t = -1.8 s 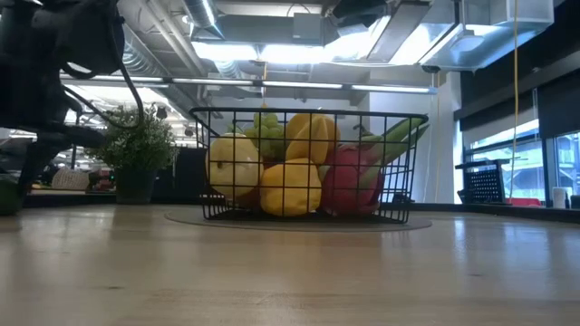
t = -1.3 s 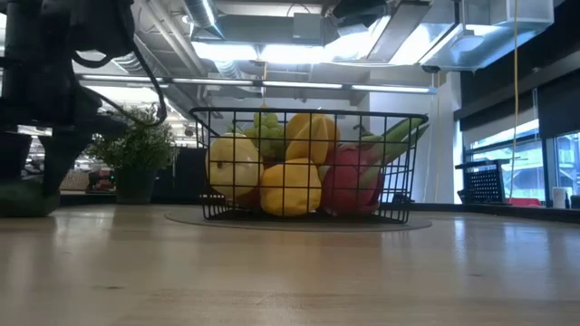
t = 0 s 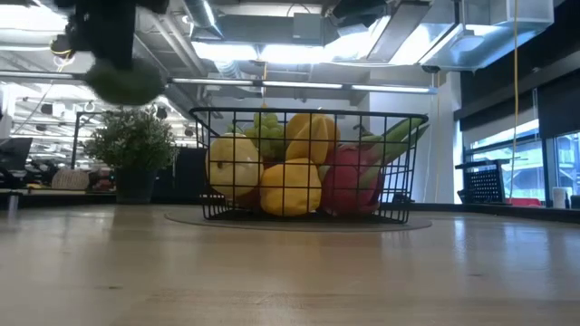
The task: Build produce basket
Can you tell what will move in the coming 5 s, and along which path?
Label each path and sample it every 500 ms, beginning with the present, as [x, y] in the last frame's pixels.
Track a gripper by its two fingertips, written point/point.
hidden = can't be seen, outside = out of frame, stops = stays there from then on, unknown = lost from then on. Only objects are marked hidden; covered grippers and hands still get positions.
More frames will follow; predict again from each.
dark green avocado: [125, 81] [200, 66] [240, 95] [234, 116] [231, 123] [230, 126] [228, 129] [227, 132] stops
robot's left gripper: [125, 87]/[128, 73] [228, 49]/[230, 33] [238, 99]/[243, 91] [233, 115]/[238, 110] [226, 120]/[234, 116] [226, 121]/[237, 115] [225, 111]/[235, 105] [237, 56]/[253, 46] [228, 74]/[246, 66] [234, 116]/[241, 112] [240, 145]/[231, 146]
robot's right gripper: outside/[335, 3] outside/[334, 2] outside/[334, 2] outside/[333, 1] outside/[333, 1] outside/[333, 1] outside/[333, 1] outside outside [320, 37]/[324, 45] [333, 64]/[336, 68]

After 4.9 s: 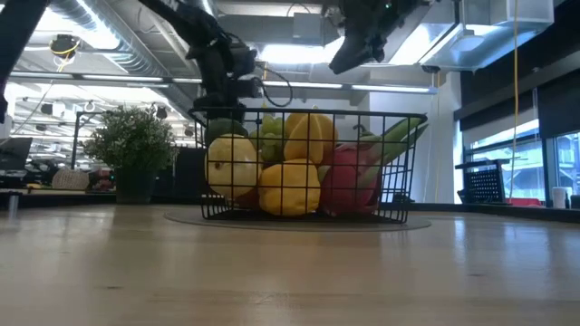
green cucumber: hidden hidden hidden hidden hidden hidden hidden [279, 101] [313, 65] [350, 58] [368, 95]
robot's left gripper: [239, 139]/[232, 140] [243, 171]/[228, 173] [245, 195]/[229, 198] [243, 199]/[233, 201] [241, 200]/[233, 201] [240, 199]/[237, 201] [252, 155]/[250, 158] [262, 103]/[260, 104] [300, 74]/[295, 75] [334, 85]/[329, 86] [346, 117]/[342, 119]
robot's right gripper: [330, 61]/[334, 65] [337, 70]/[341, 73] [338, 71]/[342, 73] [338, 71]/[342, 74] [338, 71]/[342, 74] [340, 73]/[344, 75] [341, 74]/[345, 76] [353, 75]/[356, 78] [371, 48]/[374, 52] [391, 53]/[393, 60] [408, 58]/[409, 66]

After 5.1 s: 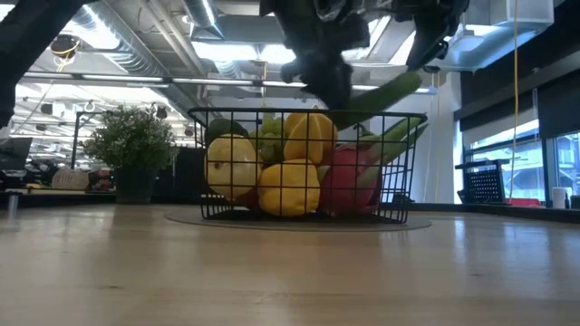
robot's left gripper: [350, 118]/[346, 120] [345, 124]/[342, 125] [348, 121]/[344, 124] [344, 123]/[340, 125] [342, 123]/[339, 125] [342, 123]/[338, 125] [344, 123]/[341, 124] [343, 123]/[341, 122] [338, 125]/[336, 121] stops

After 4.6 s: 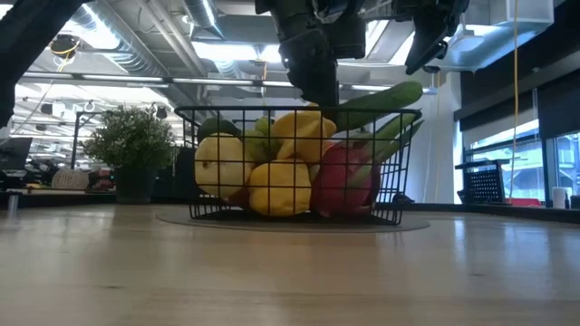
robot's left gripper: [335, 127]/[333, 123] [338, 126]/[337, 122] [341, 125]/[341, 120] [340, 124]/[345, 117] [325, 87]/[328, 79] [305, 45]/[305, 31] outside outside outside outside outside
robot's right gripper: [407, 58]/[408, 65] [407, 58]/[408, 65] [407, 58]/[408, 65] [407, 58]/[408, 65] [406, 58]/[406, 65] [404, 57]/[405, 64] [401, 56]/[401, 63] [412, 18]/[410, 28] outside outside outside

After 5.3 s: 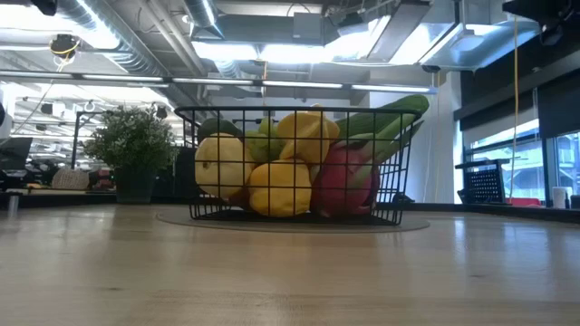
robot's left gripper: outside [127, 6]/outside [154, 60]/[144, 50] [160, 93]/[150, 86] stops
robot's right gripper: outside [464, 33]/[459, 44] [445, 85]/[441, 93] [444, 87]/[440, 94] [442, 95]/[438, 101] stops

